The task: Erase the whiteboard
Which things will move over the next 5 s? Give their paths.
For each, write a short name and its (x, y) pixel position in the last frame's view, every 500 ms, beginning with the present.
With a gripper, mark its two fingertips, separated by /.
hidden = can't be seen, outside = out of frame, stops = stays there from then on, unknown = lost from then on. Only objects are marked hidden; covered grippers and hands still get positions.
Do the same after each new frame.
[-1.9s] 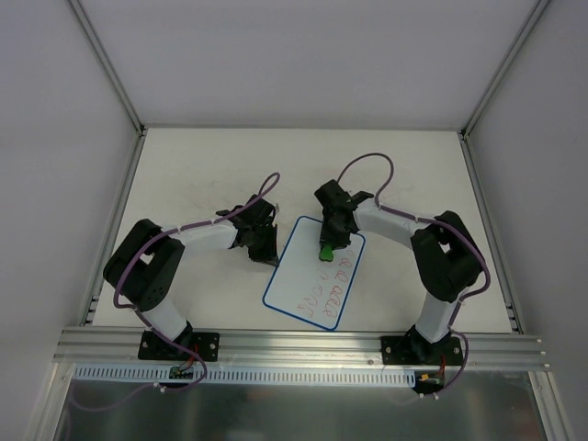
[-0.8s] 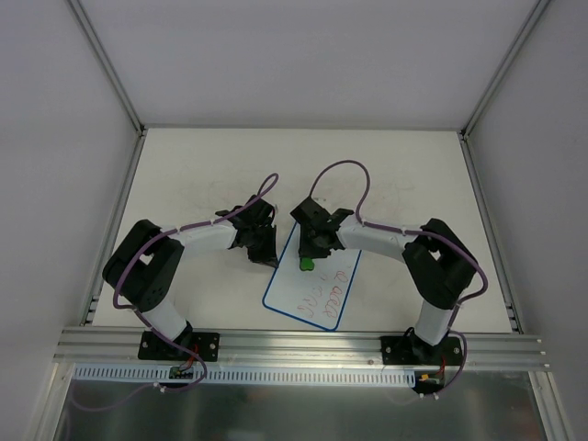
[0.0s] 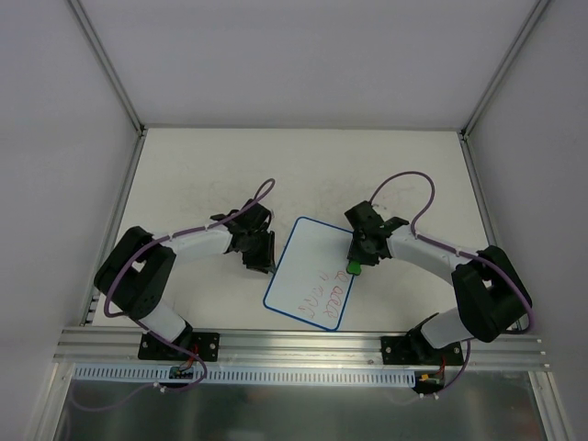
blue-framed whiteboard: (315, 274) (308, 271) (313, 252) (314, 248) (318, 247) (318, 248) (318, 248) (318, 248) (310, 239) stops
green eraser: (355, 264) (348, 258) (332, 238) (310, 245) (344, 245) (324, 255) (318, 260) (343, 264) (332, 252) (311, 255) (316, 256)
robot's left gripper: (269, 270)/(276, 270) (270, 278)/(274, 278) (277, 261)/(277, 261) (277, 260)/(278, 260) (280, 258)/(280, 258) (280, 258)/(280, 258) (280, 257)/(280, 257) (277, 259)/(280, 259) (273, 268)/(274, 268) stops
robot's right gripper: (352, 259)/(358, 261) (343, 253)/(349, 254) (328, 230)/(334, 231) (304, 243)/(310, 243) (347, 240)/(353, 242) (316, 252)/(322, 253) (318, 256)/(324, 257) (339, 259)/(345, 261) (330, 246)/(336, 247) (301, 251)/(307, 251) (328, 248)/(333, 249)

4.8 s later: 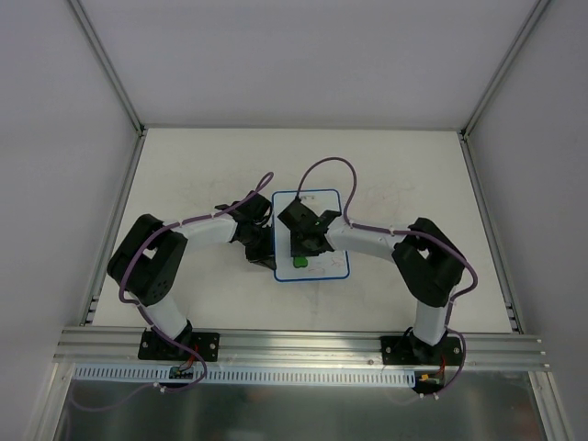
green eraser: (300, 256) (335, 255) (308, 264) (323, 266) (333, 264) (322, 256) (339, 247) (311, 248) (345, 252) (308, 267) (338, 264)
robot's right gripper: (297, 253)/(303, 253) (334, 250)/(340, 251) (291, 263)/(297, 263) (332, 262)/(337, 264) (330, 260)/(336, 261) (317, 252)/(323, 252) (341, 244)/(347, 245) (307, 246)/(313, 245) (343, 247)/(349, 248) (302, 266)/(308, 265) (340, 260)/(346, 260)

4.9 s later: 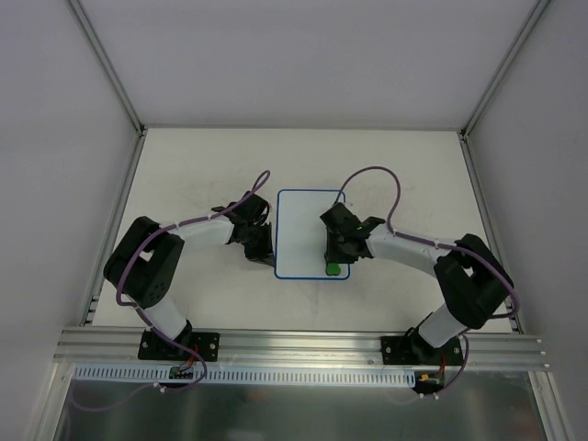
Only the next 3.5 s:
green eraser: (333, 264) (359, 265) (389, 261) (389, 267) stops
robot's left gripper: (274, 263)/(275, 263) (275, 263)/(275, 263) (269, 262)/(274, 261) (249, 247)/(277, 244) (198, 229)/(231, 226) (144, 239)/(179, 232) (151, 248)/(185, 242) (151, 247)/(186, 242)
robot's right gripper: (329, 260)/(335, 260) (355, 260)/(361, 261) (386, 255)/(392, 257) (373, 263)/(400, 269) (398, 233)/(431, 240) (445, 242)/(483, 250) (437, 247)/(474, 254) (434, 247)/(471, 253)

